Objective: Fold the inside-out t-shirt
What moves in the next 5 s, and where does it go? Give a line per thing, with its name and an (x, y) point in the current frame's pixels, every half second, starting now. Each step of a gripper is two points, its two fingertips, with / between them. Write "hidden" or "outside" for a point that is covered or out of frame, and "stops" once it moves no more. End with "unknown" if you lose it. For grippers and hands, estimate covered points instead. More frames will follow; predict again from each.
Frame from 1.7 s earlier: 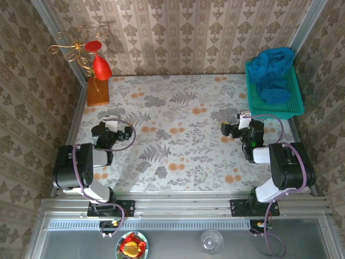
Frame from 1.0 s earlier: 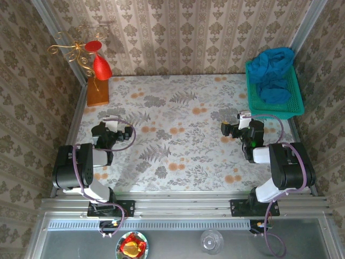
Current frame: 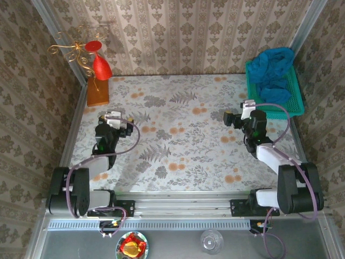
blue t-shirt: (271, 74) (271, 74) (271, 74) (271, 74) (271, 74) (271, 74) (271, 74) (271, 74) (269, 68) (248, 71) (211, 84)
robot's left gripper: (109, 115)/(129, 118) (105, 105)/(126, 105) (107, 119)/(128, 120) (105, 122)/(125, 122) (105, 122)/(125, 122) (105, 123)/(125, 123) (103, 124)/(123, 123) (102, 124)/(122, 123) (101, 124)/(121, 123) (102, 123)/(122, 121) (119, 112)/(139, 114)
robot's right gripper: (228, 112)/(247, 110) (246, 88)/(263, 93) (262, 79)/(275, 87) (265, 78)/(273, 85) (264, 85)/(269, 90) (266, 88)/(274, 96) (265, 88)/(273, 96) (269, 89)/(269, 89) (273, 43)/(274, 43) (250, 1)/(250, 1) outside

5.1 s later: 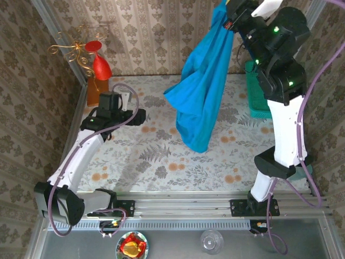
blue t-shirt: (203, 86) (201, 117) (211, 128) (210, 128) (200, 131) (188, 134) (178, 136) (177, 135) (175, 134) (164, 124) (157, 122)
robot's left gripper: (123, 111)/(142, 113) (136, 112)/(149, 114) (160, 122)/(170, 124) (176, 120)/(183, 120) (165, 96)/(165, 96) (126, 94)/(126, 94) (140, 117)/(140, 117) (141, 116)/(141, 116) (140, 113)/(140, 113) (115, 81)/(115, 81) (136, 87)/(136, 87)
robot's right gripper: outside (235, 82)/(236, 82) (268, 115)/(268, 115) (262, 119)/(263, 119) (256, 104)/(256, 104) (269, 96)/(269, 96) (238, 107)/(245, 109) (190, 137)/(198, 135) (187, 135)/(188, 135) (240, 86)/(240, 86) (257, 97)/(257, 97)

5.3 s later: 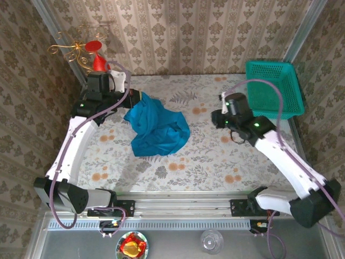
blue t-shirt: (158, 128) (156, 128) (155, 128) (155, 112) (163, 105) (174, 109) (186, 120) stops
robot's left gripper: (140, 95)/(141, 95) (133, 106)/(133, 106) (127, 108)/(127, 108) (115, 72)/(115, 72) (117, 60)/(117, 60) (135, 62)/(139, 62) (159, 103)/(166, 106) (175, 135)/(183, 140) (179, 134)/(187, 139) (182, 133)/(183, 134) (183, 121)/(183, 121)
robot's right gripper: (214, 115)/(219, 114) (180, 121)/(188, 121) (181, 120)/(182, 120) (207, 95)/(208, 95) (229, 102)/(229, 102) (239, 120)/(239, 121) (223, 130)/(229, 131) (217, 132)/(223, 134) (217, 132)/(223, 134) (216, 132)/(222, 133) (205, 132)/(216, 137)

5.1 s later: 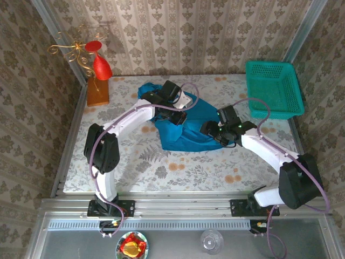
robot's left gripper: (183, 120)/(183, 120) (183, 118)/(183, 118) (178, 112)/(178, 112) (171, 116)/(171, 116) (177, 122)/(180, 124) (178, 122)/(184, 125) (187, 125)/(196, 131) (188, 122)/(192, 125) (183, 109)/(183, 109) (178, 113)/(179, 113) (181, 115)/(181, 115)
robot's right gripper: (203, 131)/(214, 138) (200, 119)/(207, 135) (200, 112)/(202, 128) (206, 111)/(208, 118) (208, 120)/(211, 128) (205, 128)/(205, 128) (200, 116)/(200, 116) (205, 109)/(205, 109) (212, 107)/(213, 107) (196, 127)/(201, 128) (185, 137)/(185, 137)

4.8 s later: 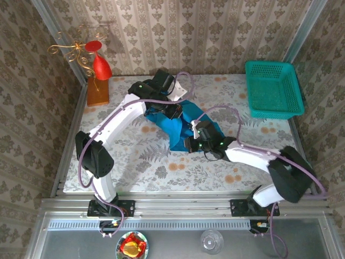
blue t-shirt: (184, 120) (179, 118) (175, 117) (187, 114) (198, 116) (208, 120) (200, 135) (197, 133) (191, 134) (185, 134) (180, 136)
robot's left gripper: (179, 114)/(179, 114) (186, 115)/(186, 115) (192, 118)/(192, 119) (179, 111)/(180, 111) (155, 82)/(155, 82) (158, 106)/(158, 106) (167, 112)/(167, 112) (162, 107)/(162, 107) (152, 103)/(152, 103) (138, 118)/(138, 118) (131, 129)/(132, 128)
robot's right gripper: (186, 141)/(187, 141) (177, 121)/(179, 120) (161, 120)/(172, 118) (189, 124)/(189, 124) (211, 61)/(222, 63) (225, 108)/(236, 111) (199, 143)/(212, 145) (193, 144)/(206, 144) (193, 140)/(193, 140) (191, 127)/(191, 127) (193, 132)/(193, 132)

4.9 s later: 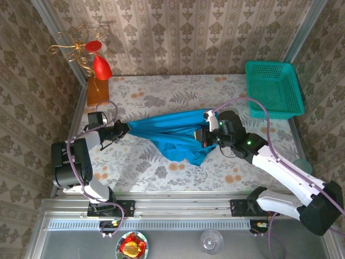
blue t-shirt: (180, 135) (182, 139) (183, 136) (184, 132) (181, 138) (184, 139) (185, 140) (184, 139) (183, 135) (181, 136) (177, 142)
robot's left gripper: (130, 129)/(130, 129) (151, 109)/(158, 109) (176, 119)/(181, 123) (178, 121)/(179, 122) (170, 114)/(172, 115) (185, 118)/(190, 123) (198, 125)/(203, 131) (198, 130)/(198, 130) (172, 106)/(172, 106) (144, 117)/(144, 117) (141, 121)/(141, 121)
robot's right gripper: (196, 132)/(196, 132) (181, 134)/(181, 134) (181, 136)/(181, 136) (184, 111)/(184, 111) (189, 123)/(196, 120) (207, 134)/(218, 138) (212, 138)/(222, 147) (202, 139)/(208, 146) (209, 140)/(210, 140) (229, 136)/(230, 137) (214, 133)/(222, 135)

